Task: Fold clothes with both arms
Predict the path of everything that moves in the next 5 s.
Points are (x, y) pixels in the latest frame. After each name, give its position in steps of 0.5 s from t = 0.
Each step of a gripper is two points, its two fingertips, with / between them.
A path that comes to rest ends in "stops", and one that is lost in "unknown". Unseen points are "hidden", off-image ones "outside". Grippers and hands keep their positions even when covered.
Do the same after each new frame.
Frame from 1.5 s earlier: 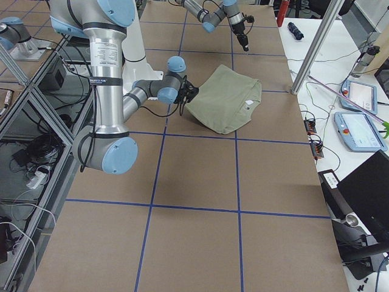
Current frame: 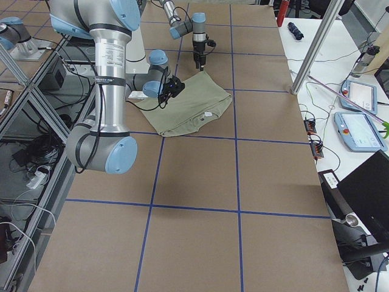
olive green shirt: (185, 105) (185, 105) (186, 105) (204, 98) (215, 94) (219, 92) (223, 91) stops
robot's left gripper: (197, 70)/(201, 72) (197, 73)/(200, 76) (201, 75)/(202, 75) (218, 71)/(218, 71) (250, 71)/(250, 71) (260, 69)/(260, 69) (254, 63)/(257, 64) (251, 63)/(254, 64) (248, 63)/(251, 63) stops
robot's right gripper: (178, 93)/(167, 103) (188, 91)/(177, 102) (188, 91)/(178, 102) (189, 89)/(178, 100) (191, 86)/(181, 97) (192, 86)/(182, 96) (191, 90)/(182, 100) (189, 92)/(179, 102) (190, 92)/(180, 101) (191, 94)/(181, 103) (190, 96)/(183, 102)

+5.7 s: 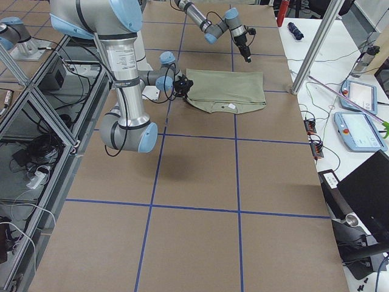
olive green shirt: (226, 91) (226, 91) (226, 91) (226, 91) (226, 91) (225, 90) (224, 90) (215, 87) (217, 87) (220, 88) (222, 89)
robot's left gripper: (246, 62)/(248, 63) (225, 61)/(228, 61) (196, 66)/(199, 67) (189, 68)/(192, 69) (186, 69)/(189, 71) (187, 70)/(187, 70) (186, 67)/(186, 67) (176, 57)/(176, 57) (186, 51)/(186, 51) (208, 50)/(208, 50) (221, 52)/(221, 52)
robot's right gripper: (187, 97)/(186, 98) (187, 95)/(187, 96) (187, 95)/(186, 96) (187, 95)/(186, 96) (187, 95)/(186, 95) (187, 95)/(186, 95) (186, 94)/(185, 94) (179, 85)/(179, 85) (192, 75)/(191, 75) (214, 78)/(213, 78) (225, 82)/(225, 82)

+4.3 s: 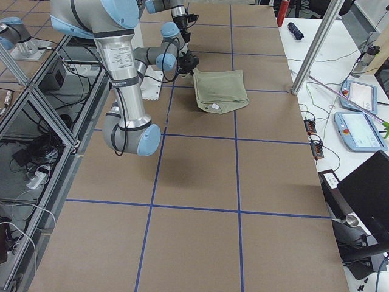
olive green shirt: (219, 88) (221, 89) (223, 90) (225, 90) stops
robot's left gripper: (198, 51)/(199, 51) (216, 50)/(216, 50) (226, 55)/(226, 55) (233, 59)/(233, 59) (243, 63)/(243, 63) (244, 59)/(249, 61) (244, 43)/(246, 46) (241, 15)/(239, 19) outside outside outside
robot's right gripper: (206, 76)/(206, 76) (221, 80)/(220, 80) (231, 85)/(230, 85) (237, 88)/(236, 88) (248, 93)/(246, 94) (262, 100)/(255, 108) (265, 114)/(259, 127) (269, 145)/(268, 162) (254, 175)/(257, 196) (243, 179)/(245, 200) (235, 182)/(237, 203)

